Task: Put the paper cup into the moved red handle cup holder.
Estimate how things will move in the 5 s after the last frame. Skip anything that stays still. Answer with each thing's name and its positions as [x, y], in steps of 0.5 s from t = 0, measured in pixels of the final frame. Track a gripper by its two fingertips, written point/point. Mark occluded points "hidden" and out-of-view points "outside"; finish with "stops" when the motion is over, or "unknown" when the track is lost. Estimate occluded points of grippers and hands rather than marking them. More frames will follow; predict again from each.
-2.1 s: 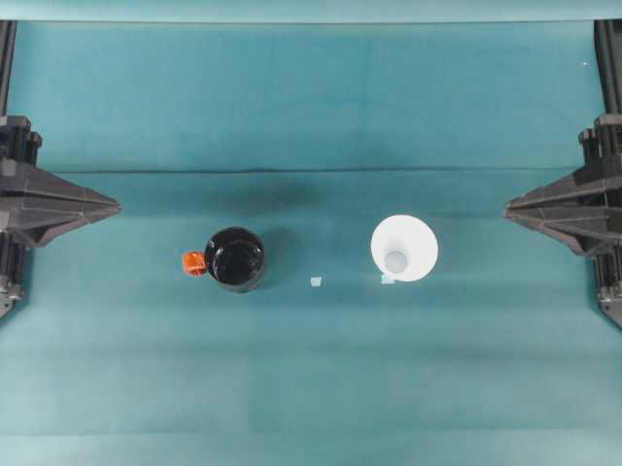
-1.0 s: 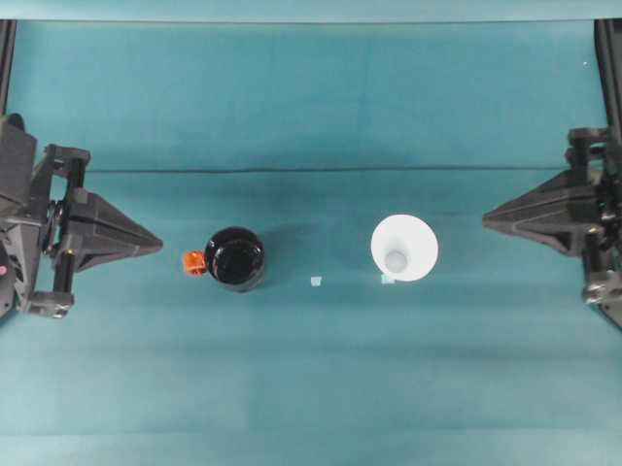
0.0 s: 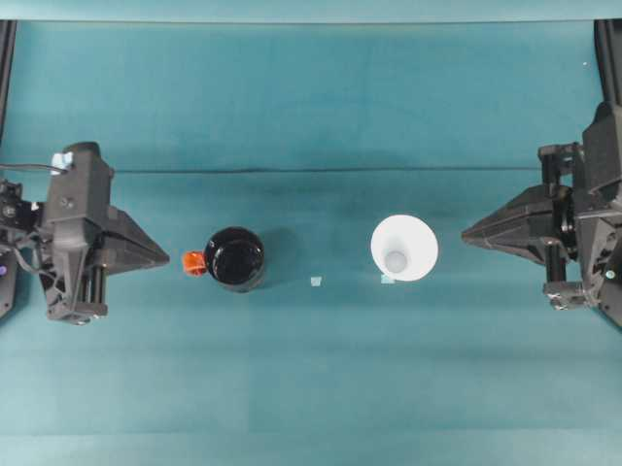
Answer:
black cup holder with red handle: [231, 260] [231, 260] [231, 260] [231, 260] [231, 260] [231, 260] [231, 258] [231, 255] [244, 252] [277, 245] [298, 244]
left gripper: [169, 257]/[169, 261] [172, 246]/[174, 272] [176, 234]/[180, 282] [186, 235]/[192, 282] [199, 240]/[204, 285] [200, 241]/[205, 285] [202, 246]/[207, 276] [204, 251]/[208, 268] [216, 245]/[219, 262] [246, 233]/[248, 252] [268, 232]/[270, 250]

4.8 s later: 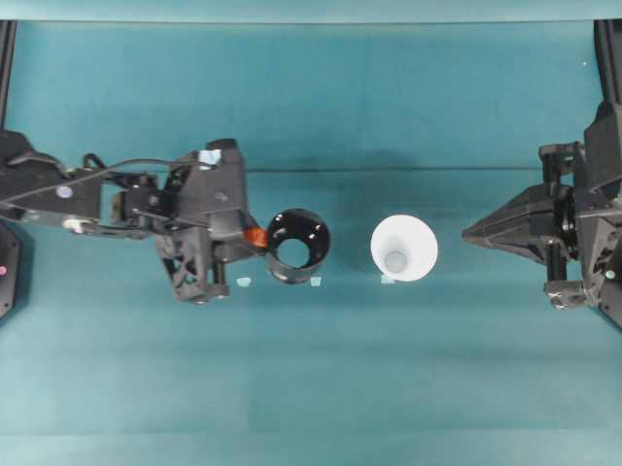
black cup holder with red handle: [294, 245] [306, 244] [313, 246] [312, 254] [314, 258] [315, 258] [312, 260] stops
left gripper: [263, 232]/[265, 250] [276, 231]/[278, 250] [284, 234]/[285, 252] [284, 241]/[286, 259] [285, 245]/[287, 263] [287, 245]/[289, 263] [284, 248]/[287, 266] [283, 235]/[289, 279] [276, 242]/[280, 288] [227, 219]/[229, 271] [208, 217]/[208, 269]

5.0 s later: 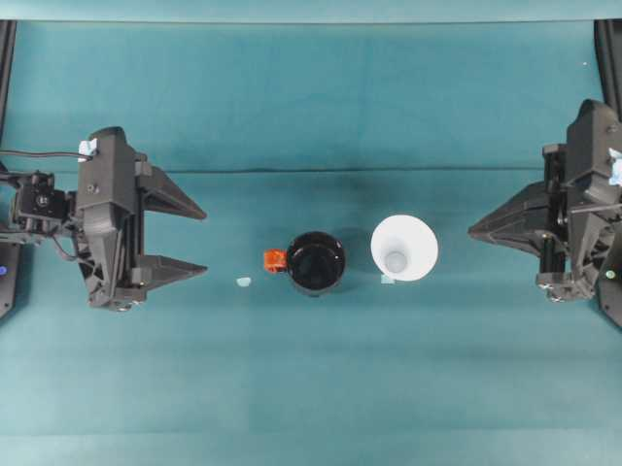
white paper cup: [404, 249] [404, 249] [404, 249] [404, 249] [409, 250] [400, 246] [394, 241] [383, 234] [358, 227] [330, 242] [318, 252]
right gripper: [467, 229]/[467, 234] [448, 204]/[443, 224] [418, 183]/[399, 230] [418, 218]/[399, 248] [410, 232]/[400, 251] [404, 228]/[395, 247] [399, 221]/[390, 241] [387, 212]/[379, 231] [364, 203]/[355, 223] [336, 217]/[327, 236] [321, 228]/[313, 247]

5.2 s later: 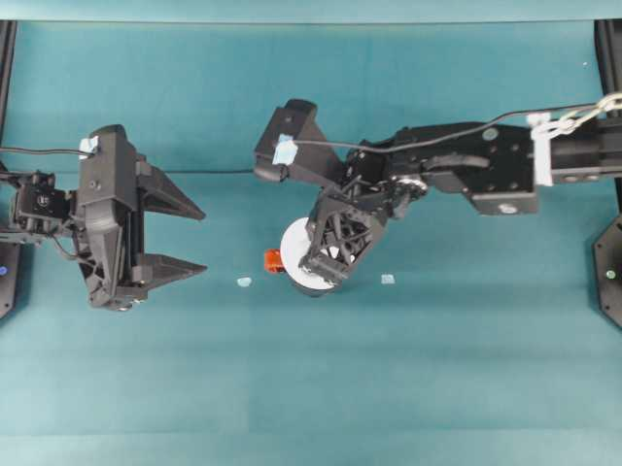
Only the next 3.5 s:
right gripper: [318, 230]/[310, 249] [316, 230]/[308, 249] [320, 219]/[300, 254] [321, 216]/[297, 255] [321, 216]/[297, 255] [322, 213]/[299, 253] [332, 206]/[310, 247] [346, 203]/[325, 246]

